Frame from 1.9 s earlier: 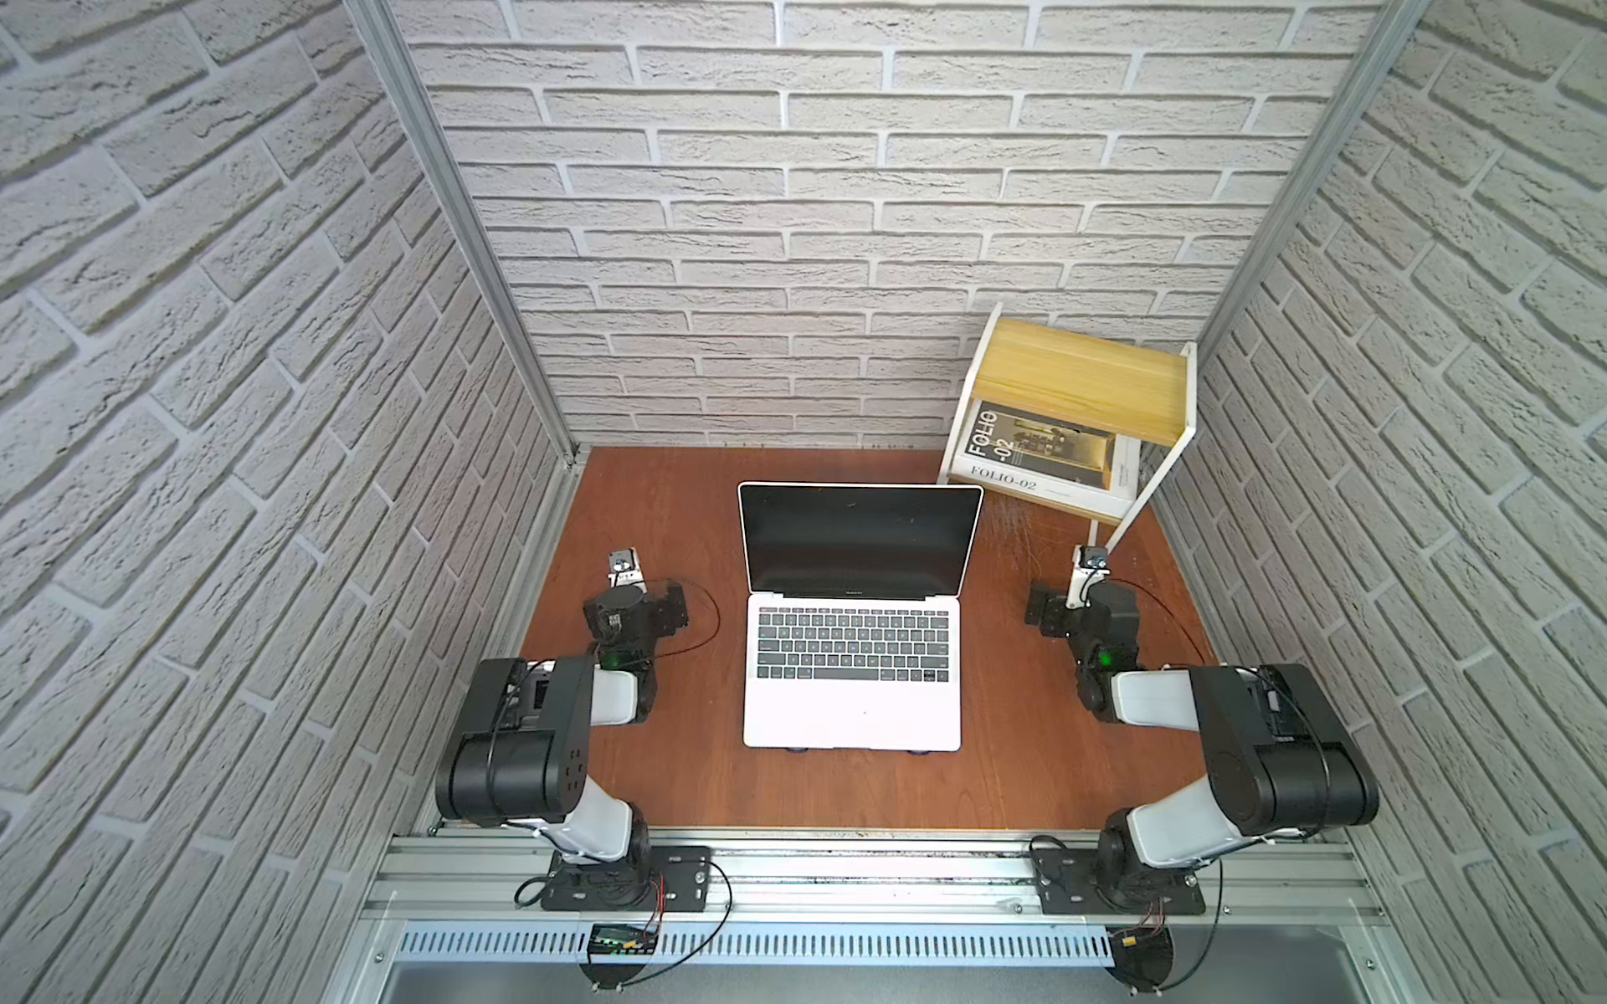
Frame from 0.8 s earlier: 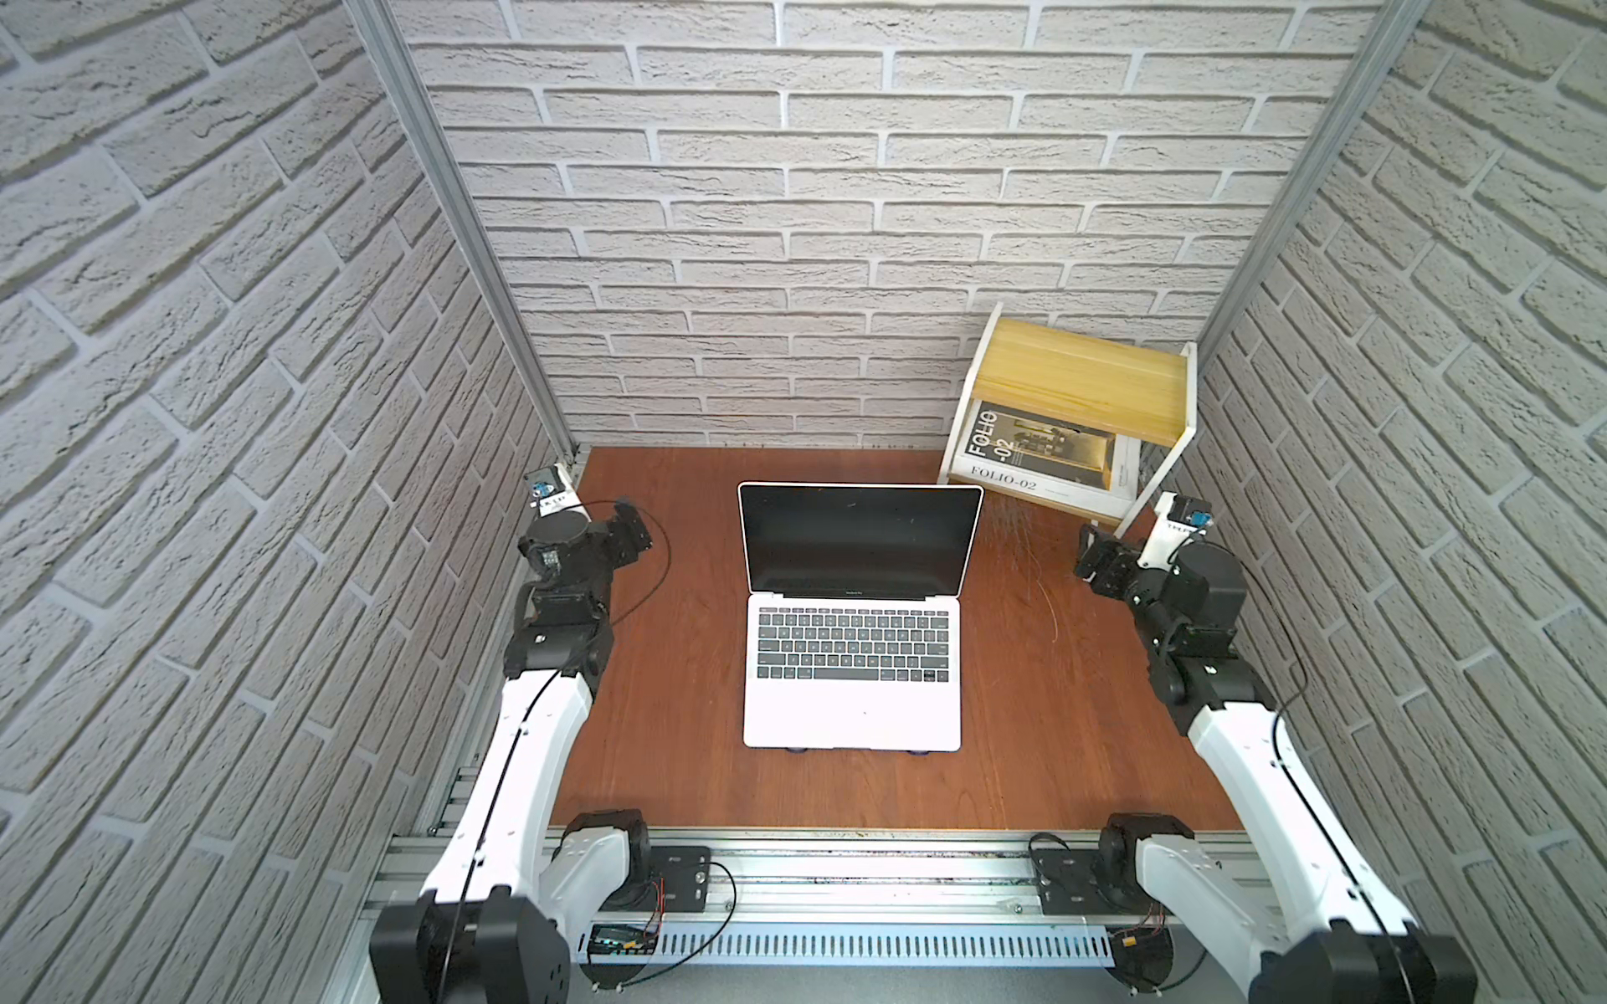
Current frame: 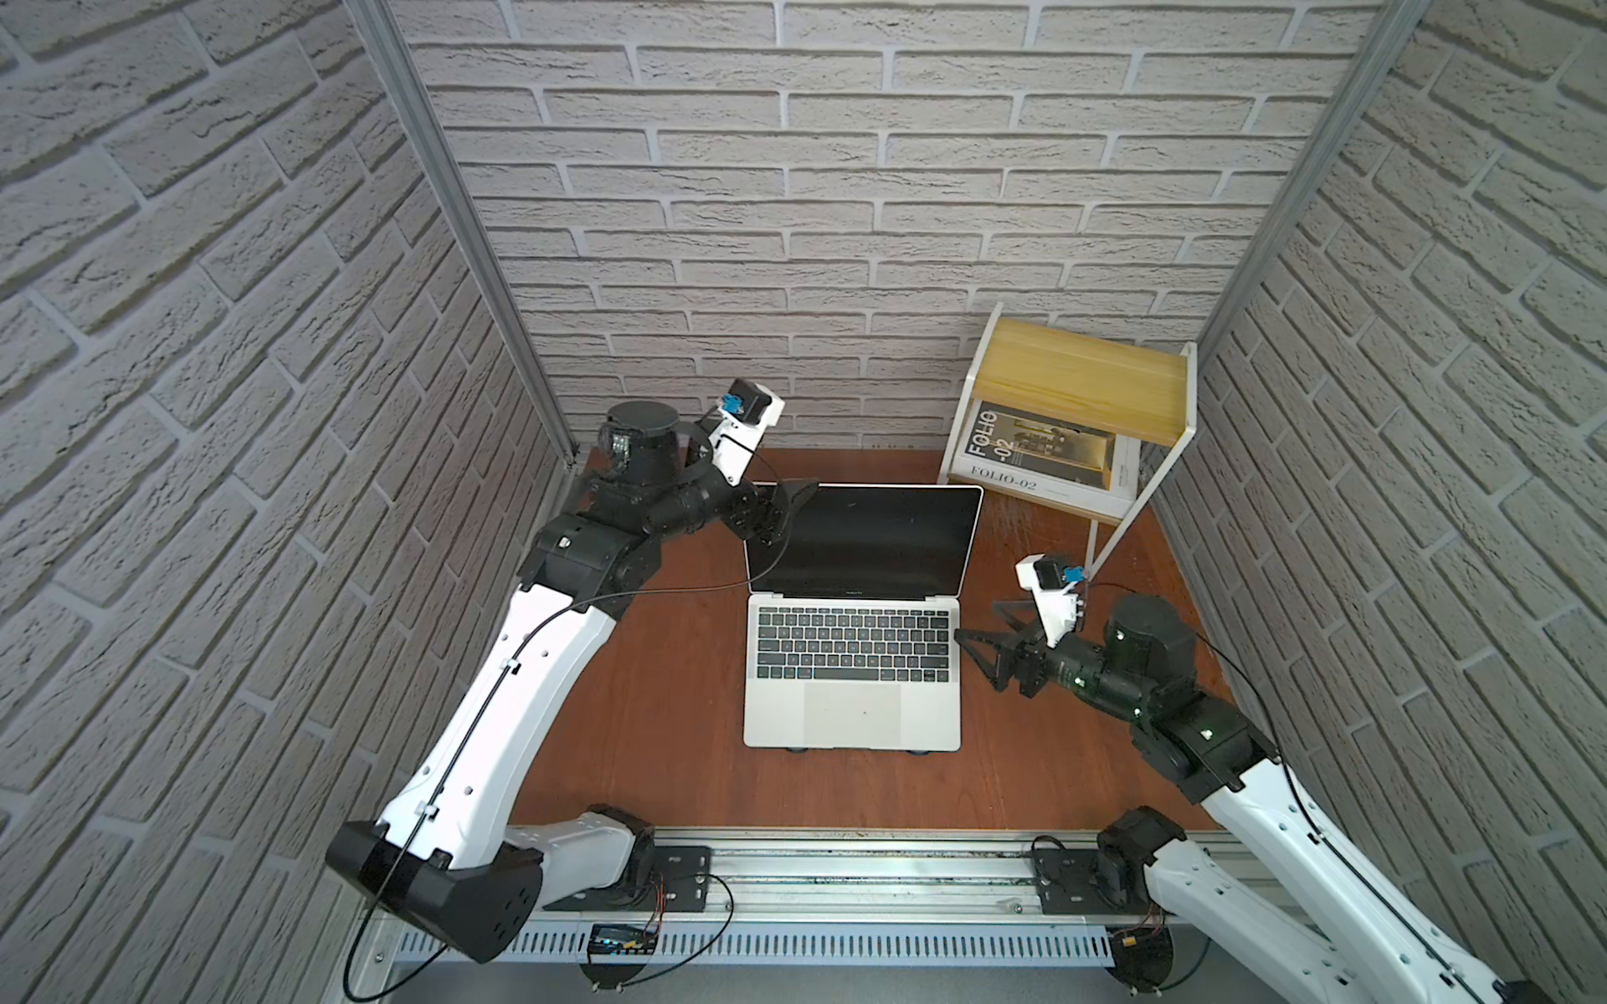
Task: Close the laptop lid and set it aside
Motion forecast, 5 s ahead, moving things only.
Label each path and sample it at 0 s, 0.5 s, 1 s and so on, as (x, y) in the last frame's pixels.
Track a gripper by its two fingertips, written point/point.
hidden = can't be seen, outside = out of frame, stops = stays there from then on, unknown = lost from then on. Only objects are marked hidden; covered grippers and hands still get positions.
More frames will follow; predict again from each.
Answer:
silver laptop: (856, 612) (856, 612) (856, 612) (856, 612) (856, 616) (856, 620) (856, 625) (856, 629) (858, 633) (859, 641) (859, 650)
robot's left gripper: (761, 439)/(813, 482) (831, 431)/(866, 476) (865, 455)/(890, 497) (881, 486)/(901, 523) (882, 501)/(898, 539) (894, 511)/(907, 548) (892, 520)/(905, 559) (900, 523)/(913, 564) (902, 528)/(914, 570) (903, 542)/(915, 584) (906, 560)/(919, 604)
robot's right gripper: (955, 634)/(988, 607) (948, 636)/(991, 617) (957, 639)/(1004, 629) stops

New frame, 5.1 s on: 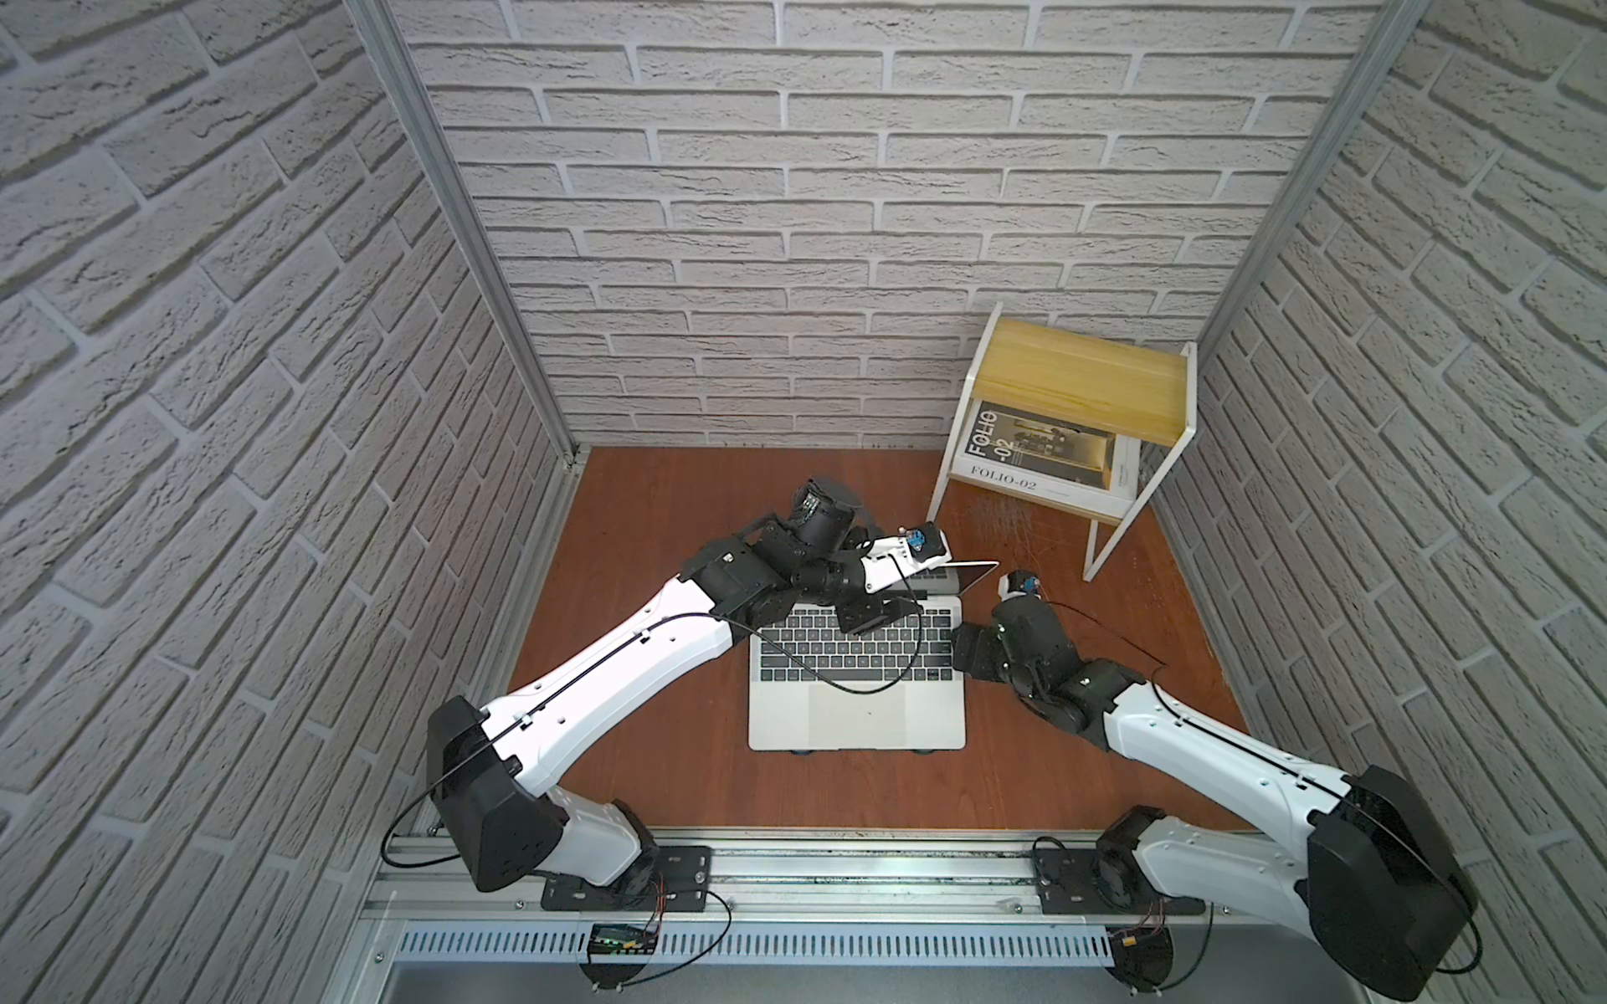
robot's left gripper: (907, 566)/(920, 611) (909, 583)/(923, 629) (915, 607)/(931, 662) (911, 609)/(932, 676) (913, 609)/(933, 681) (916, 614)/(934, 689) (910, 597)/(928, 682) (697, 542)/(755, 539) (710, 603)/(765, 597) (710, 626)/(764, 617) (716, 637)/(764, 623)
robot's right gripper: (956, 633)/(1005, 640) (1005, 637)/(1061, 648) (1034, 600)/(1092, 606) (1010, 589)/(1066, 588) (961, 580)/(1015, 572) (928, 583)/(981, 571) (928, 584)/(982, 574) (928, 590)/(983, 581) (938, 612)/(995, 606) (945, 622)/(1001, 621) (951, 629)/(1003, 634)

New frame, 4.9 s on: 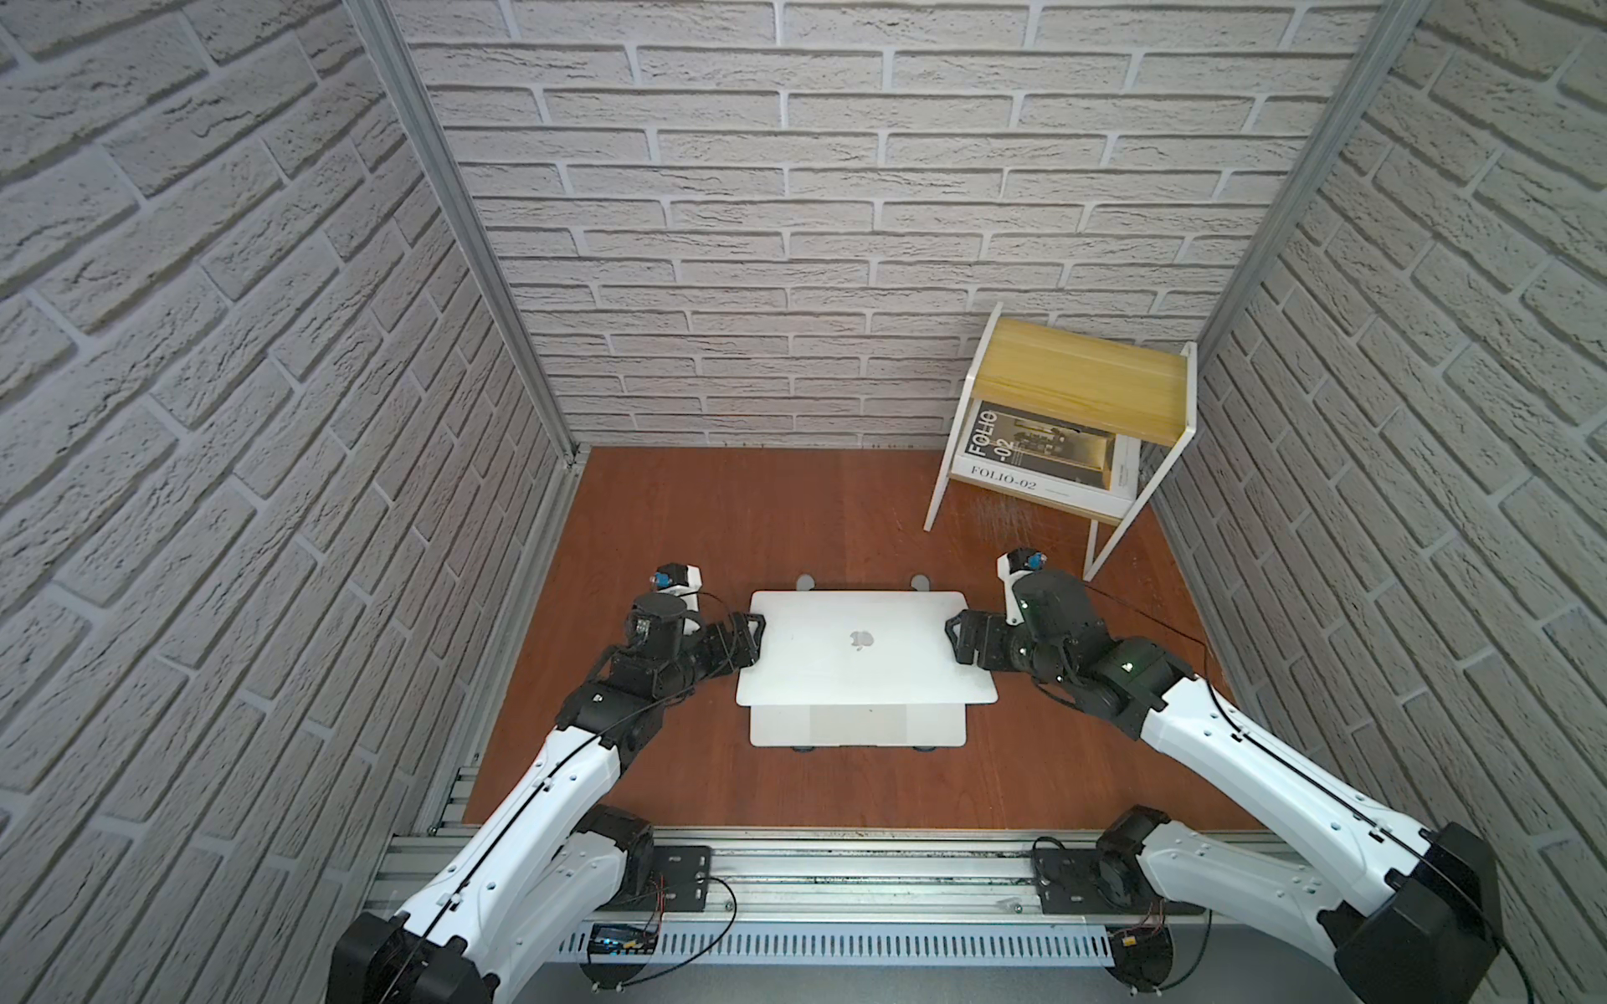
silver laptop: (864, 668) (864, 670) (861, 670) (860, 670) (859, 670) (859, 667) (859, 661) (859, 664) (854, 667) (836, 697) (816, 728)
robot's left gripper: (715, 635)/(764, 622) (719, 643)/(766, 629) (726, 649)/(770, 636) (738, 647)/(778, 634) (745, 656)/(777, 645) (756, 650)/(783, 643) (769, 646)/(787, 642) (764, 650)/(780, 646) (750, 659)/(765, 653) (750, 649)/(765, 644) (722, 653)/(744, 643)
robot's right gripper: (949, 625)/(1002, 629) (952, 638)/(1000, 645) (949, 649)/(994, 656) (949, 655)/(991, 663) (946, 668)/(980, 675) (930, 666)/(954, 672) (927, 664)/(947, 669) (932, 659)/(949, 665) (934, 651)/(947, 657) (931, 644)/(941, 649) (927, 668)/(942, 674)

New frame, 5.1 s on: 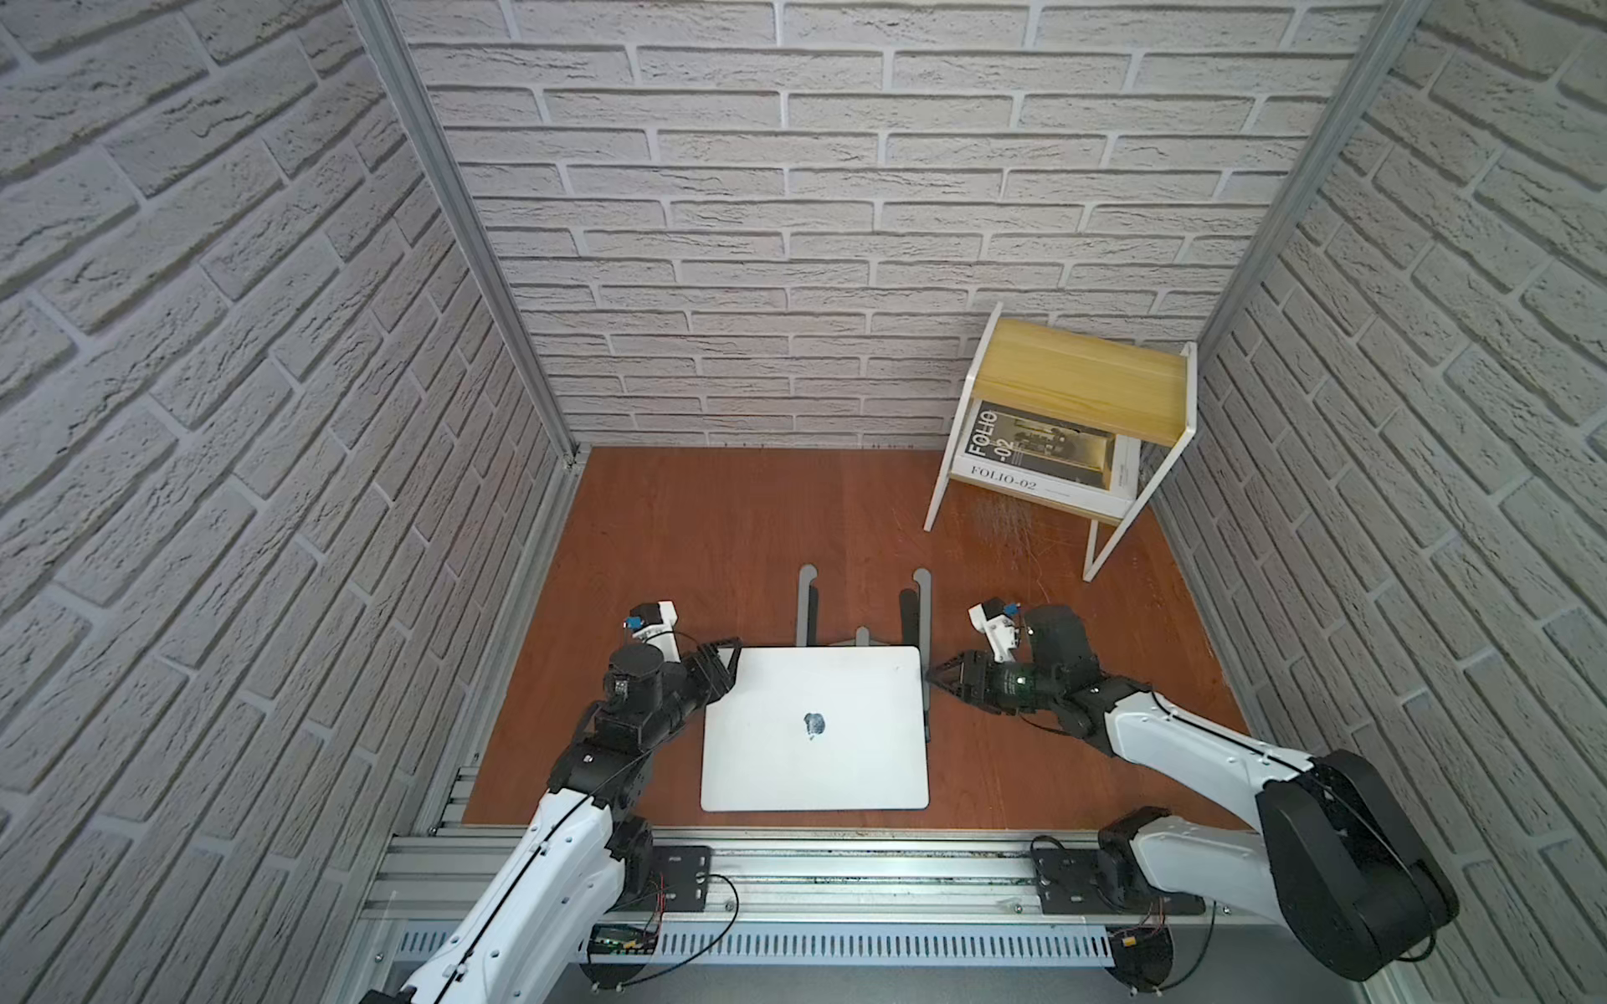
silver laptop: (816, 728) (816, 728) (816, 728) (808, 733) (801, 730) (791, 722) (786, 710) (790, 699) (820, 679) (842, 617) (896, 528)
robot's left gripper: (715, 654)/(739, 643) (708, 688)/(733, 669) (714, 694)/(738, 675) (710, 697)/(734, 678) (702, 701)/(727, 680) (691, 694)/(716, 674) (688, 694)/(712, 673) (691, 678)/(718, 655) (697, 608)/(727, 590) (708, 593)/(738, 574) (730, 474)/(753, 457)
robot's right gripper: (926, 677)/(942, 684) (920, 690)/(934, 695) (902, 701)/(914, 705) (893, 700)/(901, 704) (885, 691)/(891, 694) (869, 683)/(875, 686) (856, 665)/(859, 667) (860, 648)/(863, 650) (890, 631)/(894, 634) (909, 577)/(912, 580) (990, 482)/(992, 486)

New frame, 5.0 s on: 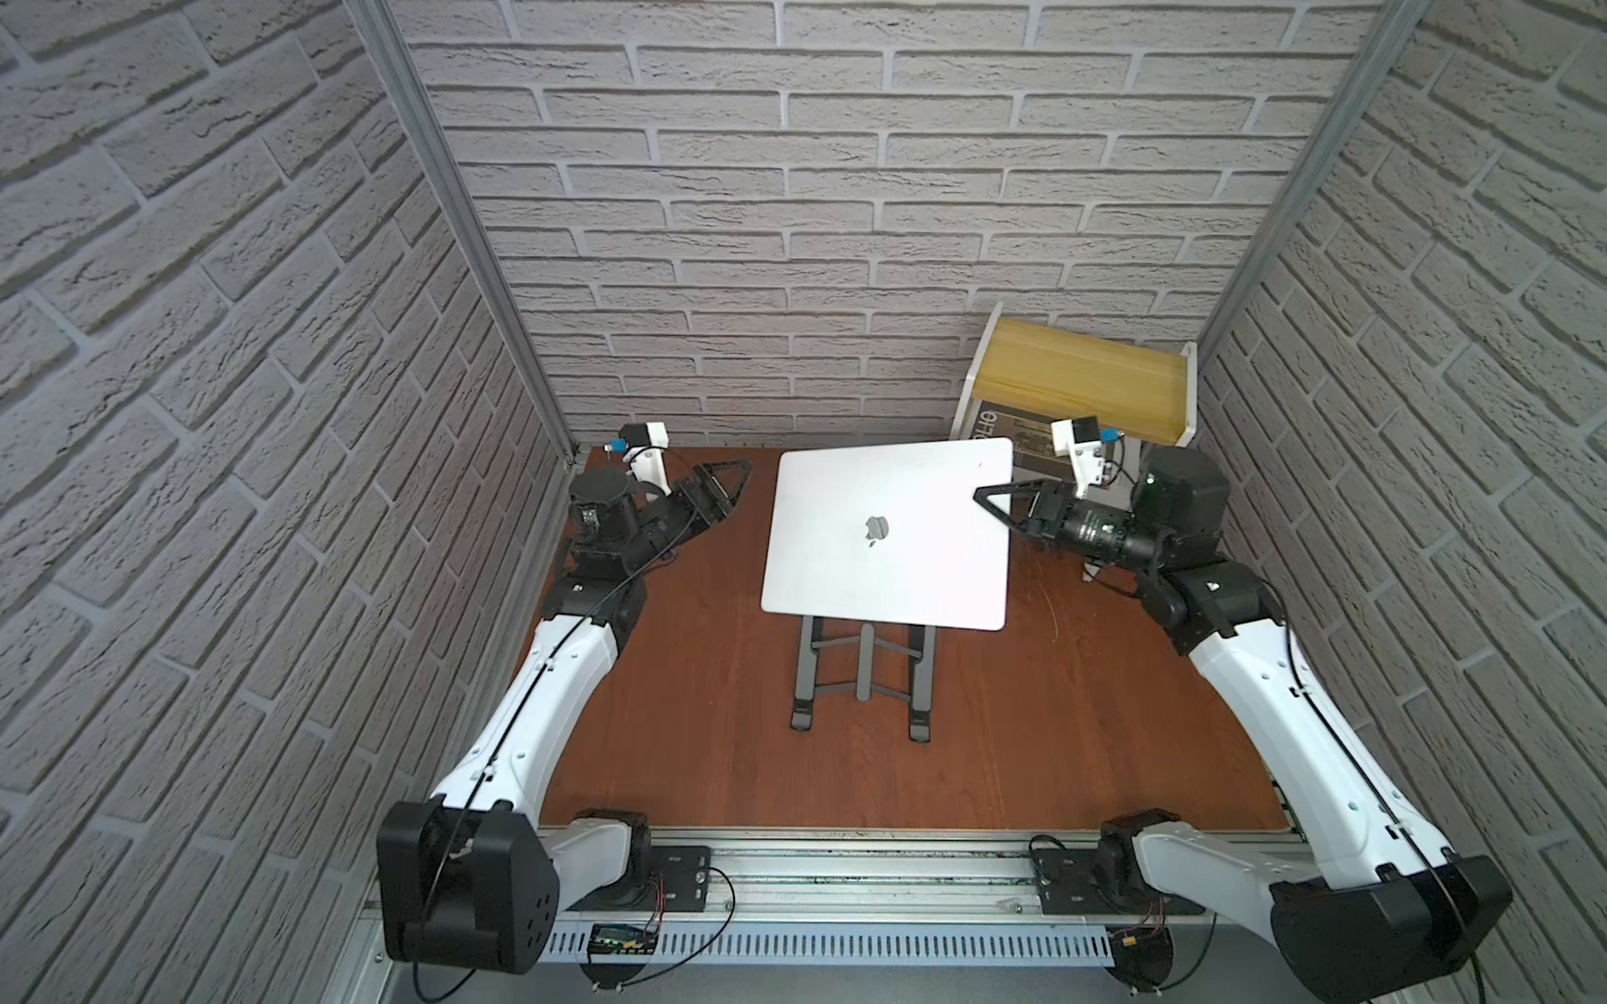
silver laptop: (889, 535) (1002, 436) (1101, 348) (1090, 344) (1081, 361) (1089, 361) (1097, 374) (1107, 390) stops
robot's left gripper: (726, 480)/(750, 463) (827, 422)/(849, 414) (822, 512)/(849, 505) (820, 529)/(847, 521) (823, 544)/(852, 539) (824, 548)/(853, 543) (823, 549)/(853, 544) (824, 554)/(853, 548) stops
robot's right gripper: (980, 491)/(982, 494) (1140, 383)/(1139, 389) (1213, 318)/(1208, 326) (1199, 317)/(1195, 326) (1183, 343)/(1180, 352) (1192, 338)/(1191, 347) (1195, 364)/(1194, 373) (1216, 379)/(1216, 387) (1206, 390)/(1206, 399) (1215, 397)/(1214, 405) (1213, 403)/(1212, 412)

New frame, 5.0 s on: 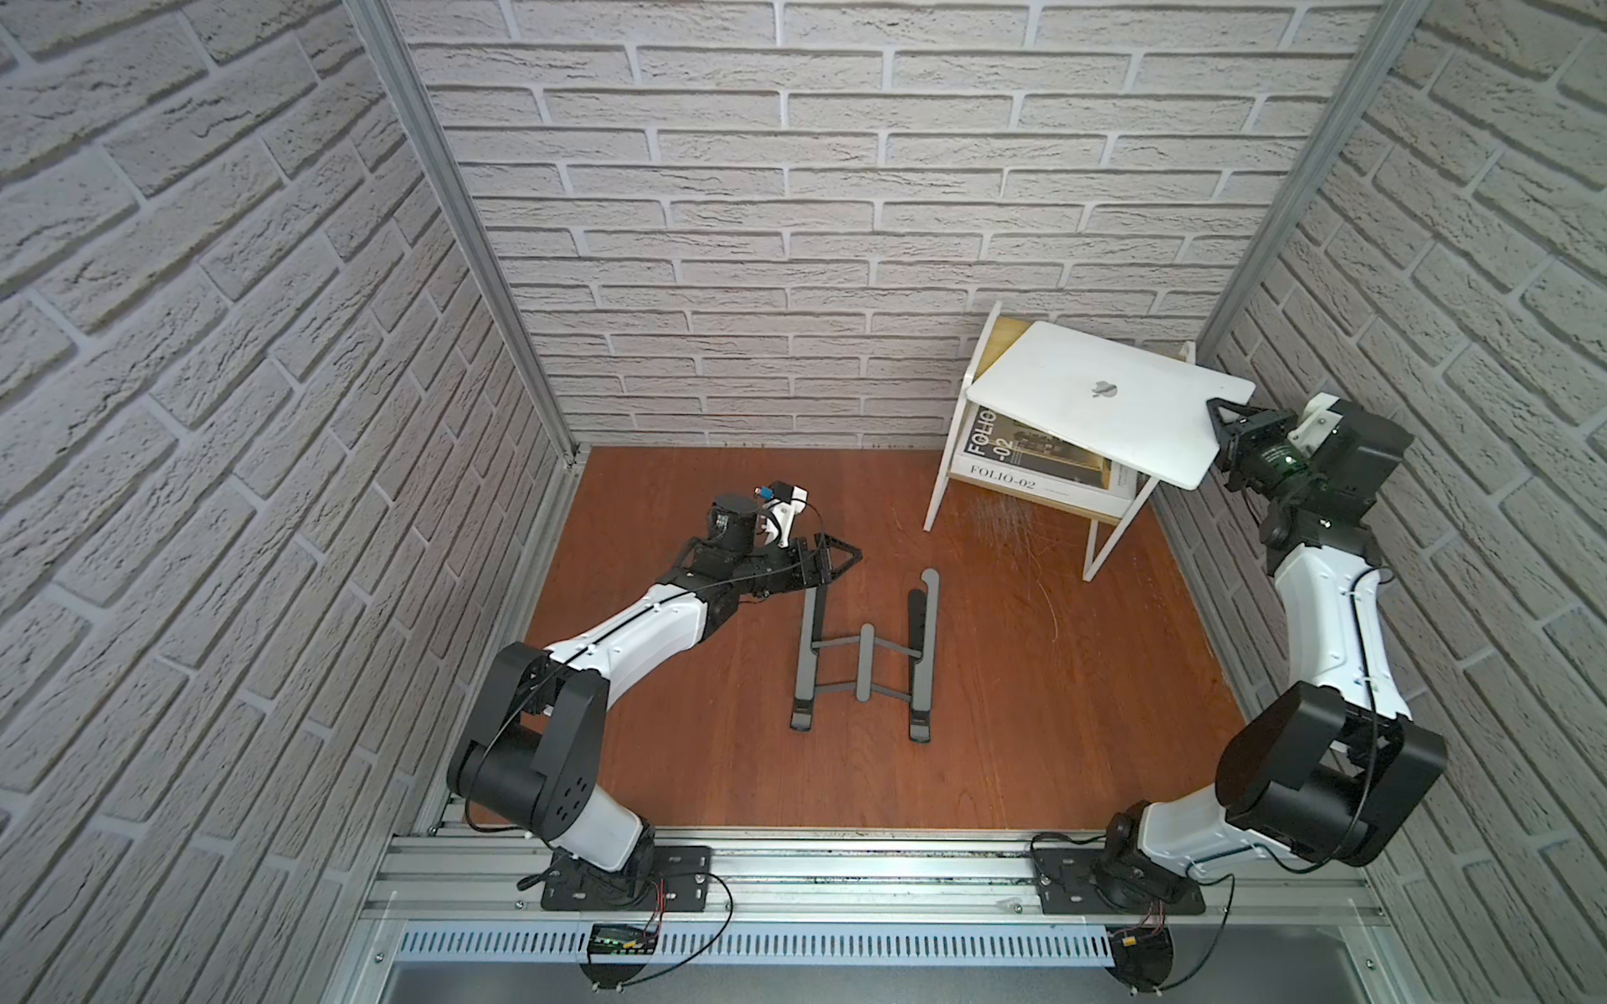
robot's left gripper: (830, 562)/(861, 555) (832, 561)/(863, 552) (830, 559)/(865, 550) (830, 554)/(865, 545) (821, 540)/(857, 532) (739, 527)/(790, 526) (645, 609)/(708, 600) (595, 620)/(660, 601) (580, 624)/(644, 602) (589, 611)/(651, 596) (600, 589)/(661, 577)
robot's right gripper: (1213, 403)/(1212, 412) (1242, 396)/(1244, 431) (1242, 396)/(1251, 450) (1258, 400)/(1276, 455) (1279, 406)/(1317, 465) (1226, 511)/(1289, 541) (1108, 604)/(1158, 610) (1075, 612)/(1131, 624) (1025, 603)/(1085, 602) (1013, 580)/(1075, 573) (1028, 580)/(1089, 577)

